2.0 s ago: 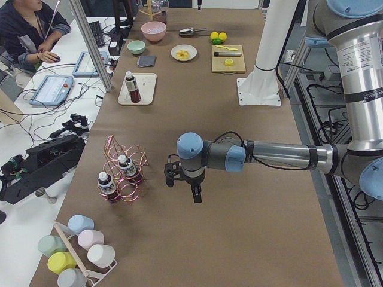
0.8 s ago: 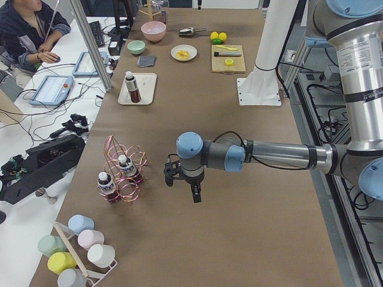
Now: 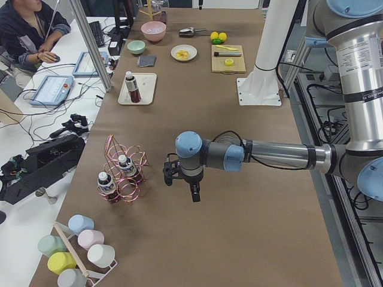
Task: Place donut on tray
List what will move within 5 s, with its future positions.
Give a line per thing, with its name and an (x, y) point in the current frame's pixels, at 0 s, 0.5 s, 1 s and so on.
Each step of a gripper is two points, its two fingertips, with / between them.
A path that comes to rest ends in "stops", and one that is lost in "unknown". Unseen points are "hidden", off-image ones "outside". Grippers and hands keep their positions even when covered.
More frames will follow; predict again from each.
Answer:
white round plate: (184, 53) (184, 53) (184, 53) (184, 53) (184, 53) (184, 53) (184, 53) (180, 54) (174, 56) (167, 58) (150, 67)
yellow donut: (182, 54) (182, 54) (182, 54) (182, 54) (182, 54) (182, 54) (182, 54) (178, 56) (172, 57) (165, 59) (148, 69)
robot's right gripper: (205, 14)/(204, 10) (199, 14)/(199, 9) (191, 24)/(193, 20) (188, 42)/(192, 37) (188, 48)/(191, 44) (189, 51)/(191, 48) (191, 52)/(192, 49) (192, 51)/(192, 51) (189, 50)/(189, 50) (179, 53)/(179, 53) (165, 62)/(165, 62)

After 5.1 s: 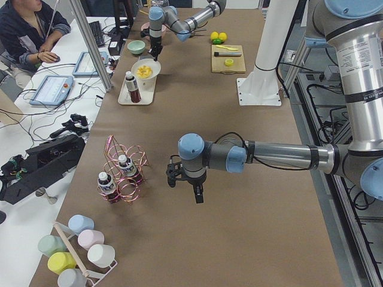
white round plate: (146, 69) (142, 76) (138, 83) stops
yellow donut: (144, 71) (140, 78) (136, 84) stops
robot's right gripper: (162, 64)/(162, 64) (153, 73)/(153, 73) (153, 79)/(153, 78) (153, 76)/(159, 73) (164, 63)/(171, 59) (180, 42)/(184, 37) (193, 22)/(194, 17) (205, 11)/(205, 5) (209, 9)/(209, 4) (211, 11)/(211, 7) (211, 10)/(210, 7)

